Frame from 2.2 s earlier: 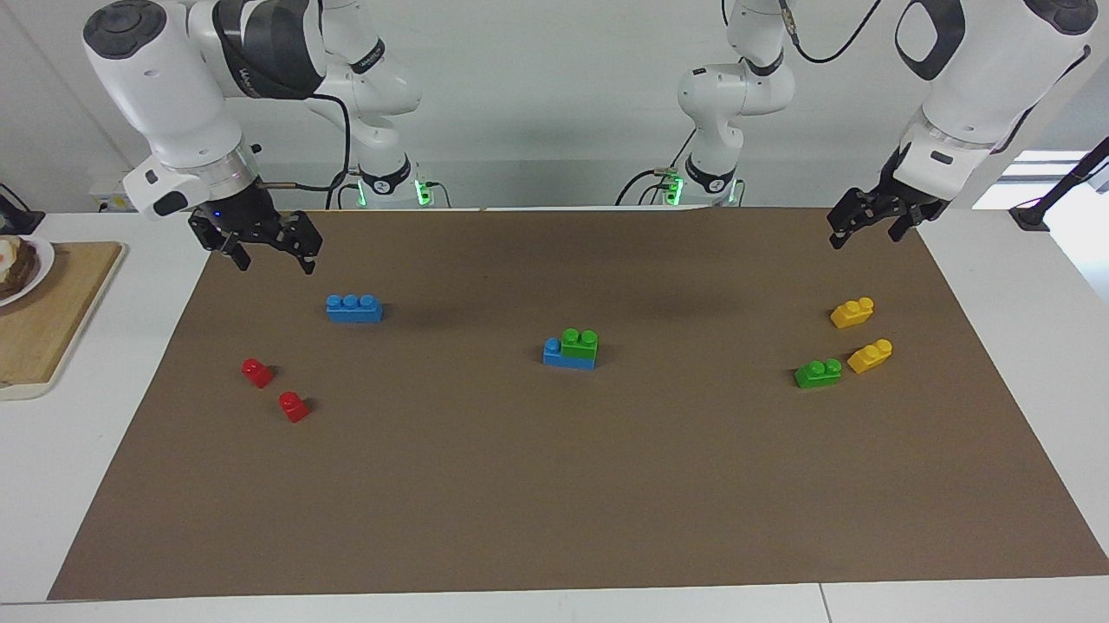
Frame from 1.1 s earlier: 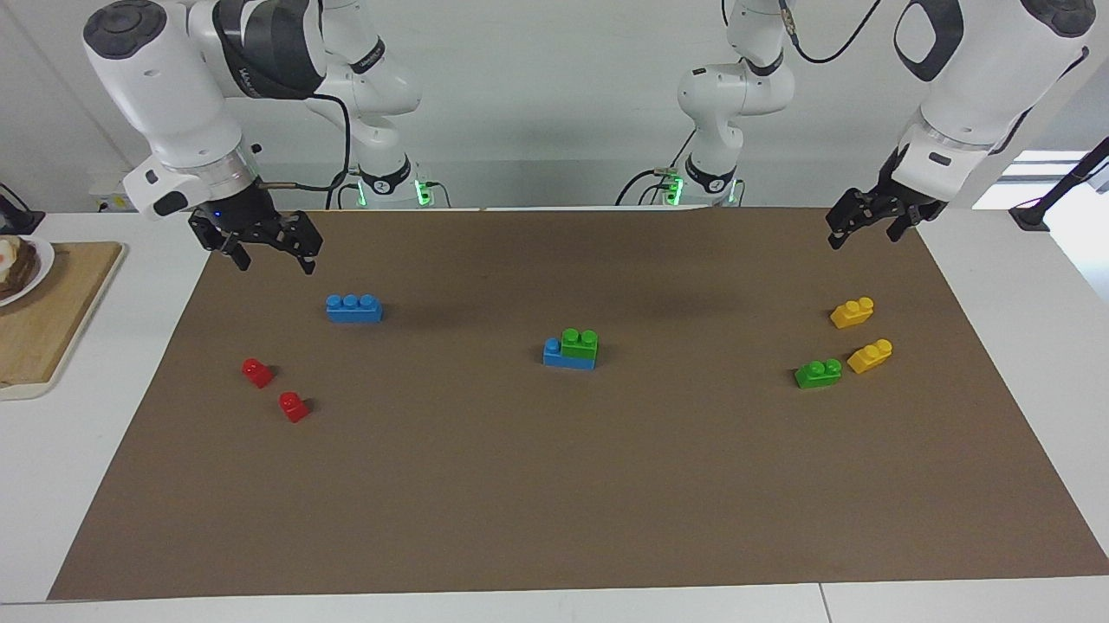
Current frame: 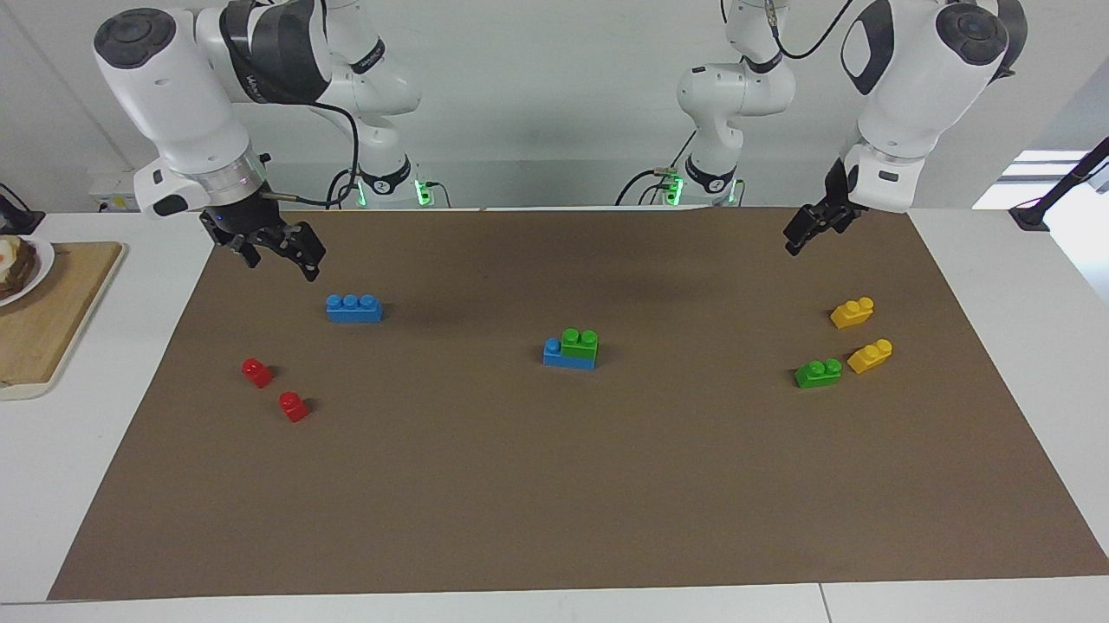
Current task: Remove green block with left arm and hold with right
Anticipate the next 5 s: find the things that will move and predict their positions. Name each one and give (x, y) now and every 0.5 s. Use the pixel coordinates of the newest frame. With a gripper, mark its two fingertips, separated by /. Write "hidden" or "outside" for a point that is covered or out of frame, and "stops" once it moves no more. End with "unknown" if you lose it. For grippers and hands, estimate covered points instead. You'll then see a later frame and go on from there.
robot's left gripper: (795, 250)/(837, 229) (752, 266)/(780, 236) (718, 291)/(724, 253) (687, 316)/(682, 275) (631, 333)/(625, 291) (609, 351)/(603, 310) (604, 361)/(598, 320) (594, 365)/(588, 325) stops
robot's right gripper: (257, 264)/(312, 276) (344, 267)/(365, 305) (446, 293)/(450, 337) (503, 306)/(503, 350) (526, 312)/(524, 355) (539, 320)/(539, 362) (551, 330)/(550, 371) (555, 335)/(553, 375) (555, 337)/(553, 376) (556, 354)/(555, 370) (557, 356)/(555, 370)

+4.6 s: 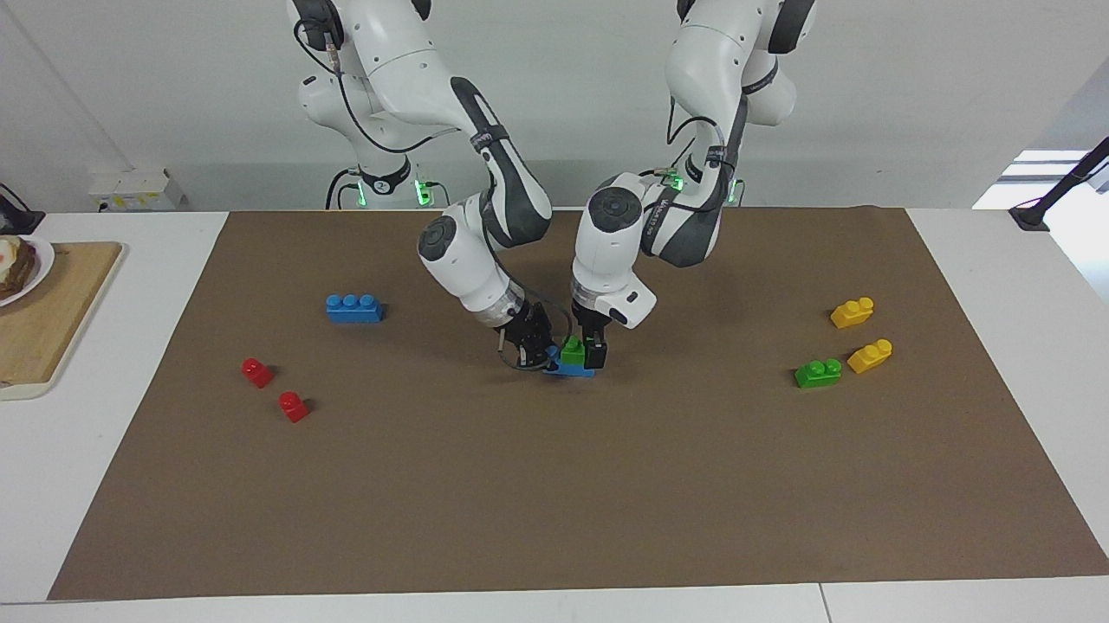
green block: (579, 351) (580, 351) (583, 349) (612, 326) (697, 300) (772, 287) (794, 299) (798, 311) (783, 318) stops
long blue block: (570, 362) (572, 363) (575, 361) (574, 361) (551, 365) (457, 367) (391, 365) (352, 363) stops
robot's left gripper: (590, 367)/(583, 327) (586, 366)/(581, 333) (584, 360)/(582, 345) (605, 340)/(603, 324) (708, 313)/(710, 296) (770, 292)/(781, 281) (810, 295)/(826, 291) (782, 313)/(798, 311) (773, 320)/(790, 317) (774, 320)/(816, 313) (804, 290)/(849, 284)
robot's right gripper: (556, 355)/(555, 369) (558, 356)/(556, 370) (561, 355)/(559, 369) (561, 354)/(560, 369) (546, 360)/(545, 375) (437, 363)/(436, 379) (368, 362)/(366, 378) (336, 358)/(333, 373) (344, 357)/(341, 371) (340, 344)/(333, 381) (294, 327)/(290, 367)

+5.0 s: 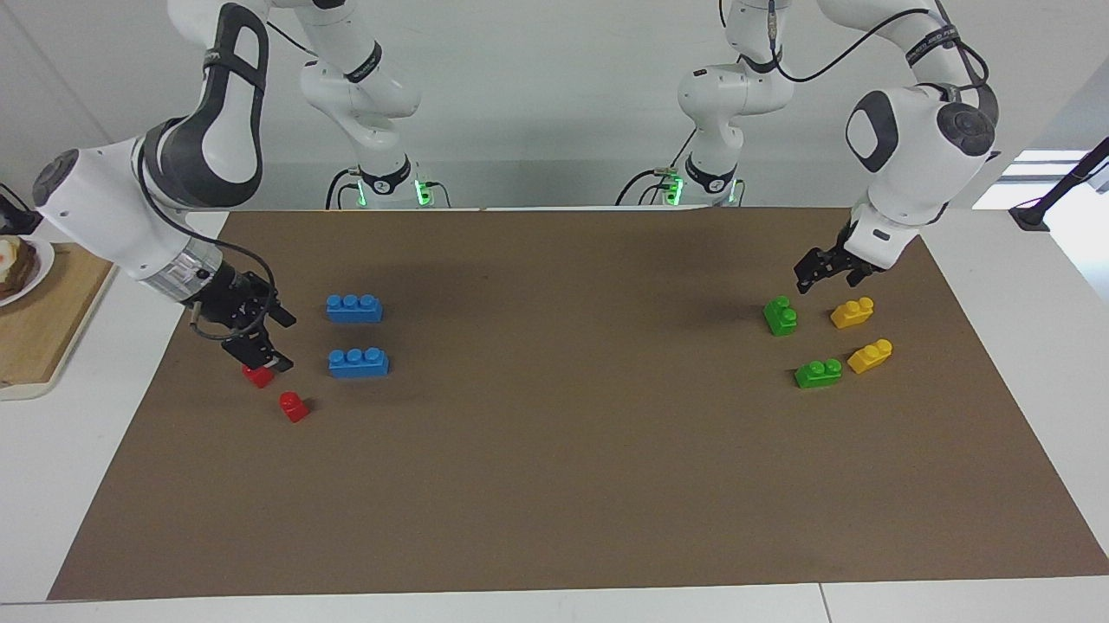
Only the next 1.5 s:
robot's left gripper: (805, 289)/(851, 283) (830, 261)/(880, 255) (845, 270)/(897, 263) (845, 269)/(898, 263)
robot's right gripper: (292, 326)/(289, 367) (245, 302)/(290, 319) (236, 265)/(293, 271) (231, 262)/(291, 266)

